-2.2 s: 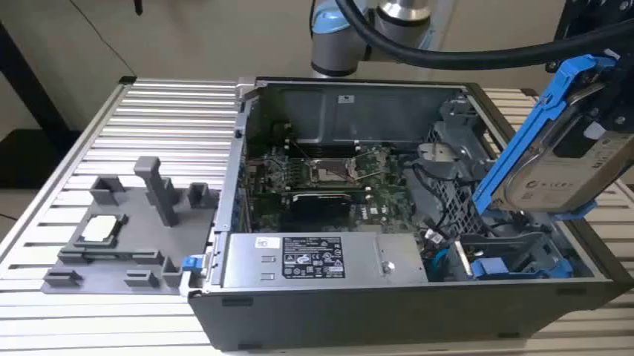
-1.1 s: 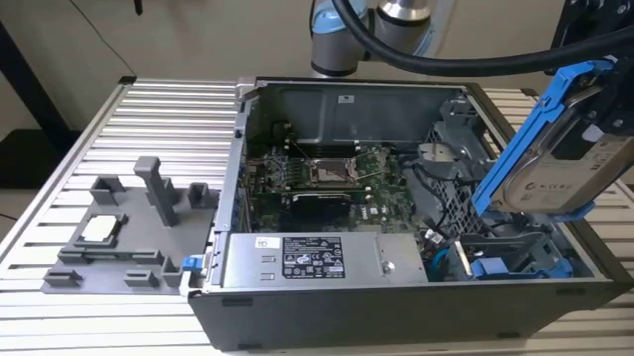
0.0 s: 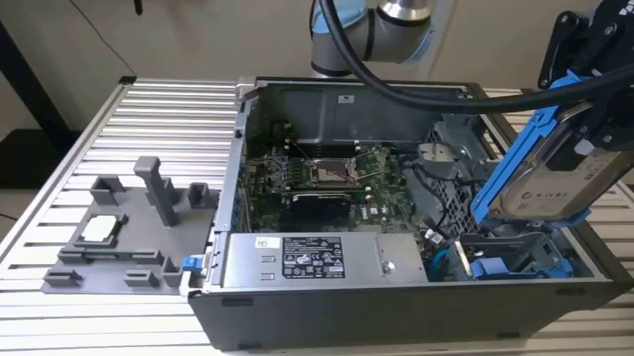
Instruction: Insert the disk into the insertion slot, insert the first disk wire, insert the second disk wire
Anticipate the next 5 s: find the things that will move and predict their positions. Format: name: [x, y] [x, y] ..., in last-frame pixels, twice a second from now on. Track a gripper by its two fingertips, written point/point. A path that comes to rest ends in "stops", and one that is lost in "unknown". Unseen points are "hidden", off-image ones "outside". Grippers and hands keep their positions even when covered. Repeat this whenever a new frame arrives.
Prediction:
hard disk in blue caddy: [567, 156] [564, 163] [562, 169] [559, 175] [557, 181] [554, 185] [552, 189] [549, 193] [546, 198] [543, 202] [542, 206]
gripper: [543, 146]/[559, 164] [541, 152]/[556, 170] [540, 158]/[555, 176] [540, 164]/[556, 181] [538, 168]/[553, 186] [538, 168]/[553, 186] [535, 173]/[549, 190] [530, 179]/[544, 196] [528, 183]/[541, 201] [525, 188]/[538, 205] [523, 191]/[536, 209]

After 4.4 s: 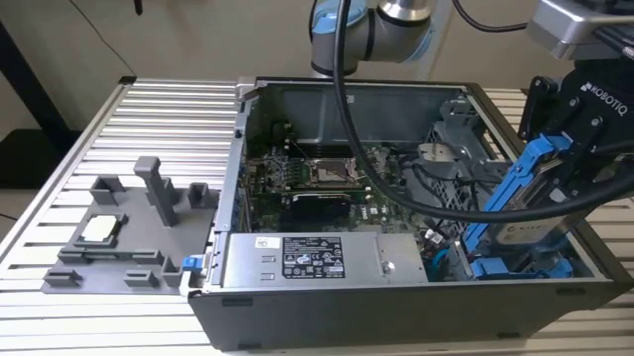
hard disk in blue caddy: [544, 202] [542, 205] [540, 210] [536, 215] [533, 220] [530, 225] [527, 230] [525, 233] [522, 235] [520, 238] [511, 253]
gripper: [525, 187]/[539, 204] [523, 191]/[536, 208] [522, 193]/[535, 211] [518, 199]/[531, 216] [514, 204]/[526, 222] [510, 209]/[522, 227] [506, 215]/[518, 232] [503, 219]/[514, 237] [500, 223]/[511, 240] stops

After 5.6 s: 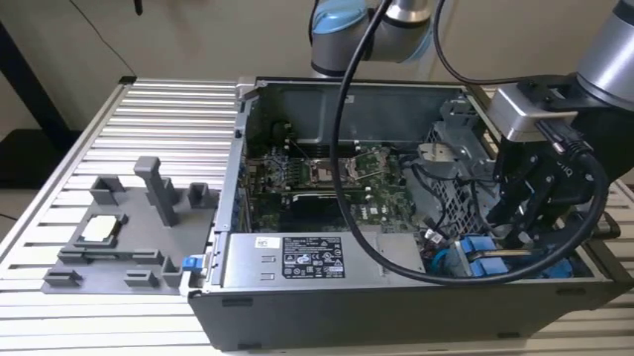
gripper: [499, 220]/[513, 243] [506, 209]/[522, 232] [516, 196]/[533, 220] [517, 195]/[534, 218] [528, 193]/[546, 217] [534, 191]/[553, 214] [532, 189]/[552, 211] [531, 182]/[551, 205] [528, 181]/[547, 203] stops

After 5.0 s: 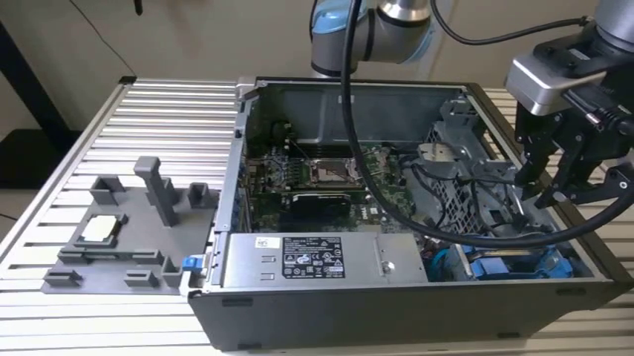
gripper: [526, 180]/[545, 201] [525, 180]/[544, 202] [525, 181]/[543, 202] [529, 186]/[538, 197] [530, 188]/[536, 195] [530, 188]/[536, 195] [532, 188]/[537, 195] [530, 190]/[536, 196] [529, 190]/[535, 197] [532, 191]/[538, 197] [535, 191]/[541, 198]

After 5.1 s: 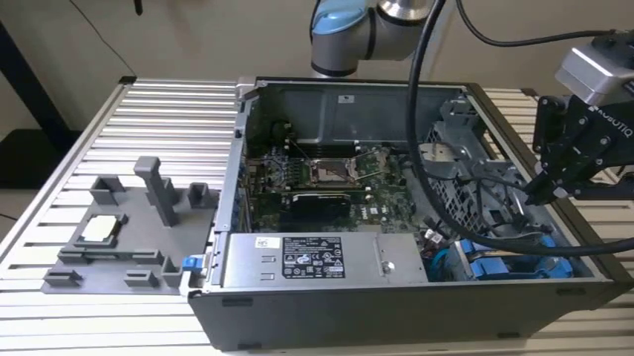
gripper: [536, 191]/[541, 198] [536, 192]/[542, 199] [536, 192]/[542, 199] [535, 194]/[541, 201] [535, 198]/[541, 205] [539, 205]/[544, 212] [542, 211]/[548, 218] [542, 215]/[548, 223] [539, 219]/[545, 227] stops

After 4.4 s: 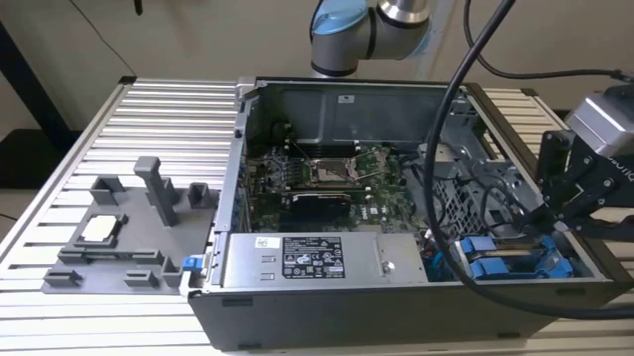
gripper: [536, 221]/[542, 228] [534, 220]/[540, 227] [535, 221]/[540, 228] [534, 221]/[539, 228] [532, 223]/[537, 230] [530, 225]/[535, 232] [530, 226]/[535, 233] [530, 226]/[534, 233] [529, 227]/[533, 234] stops

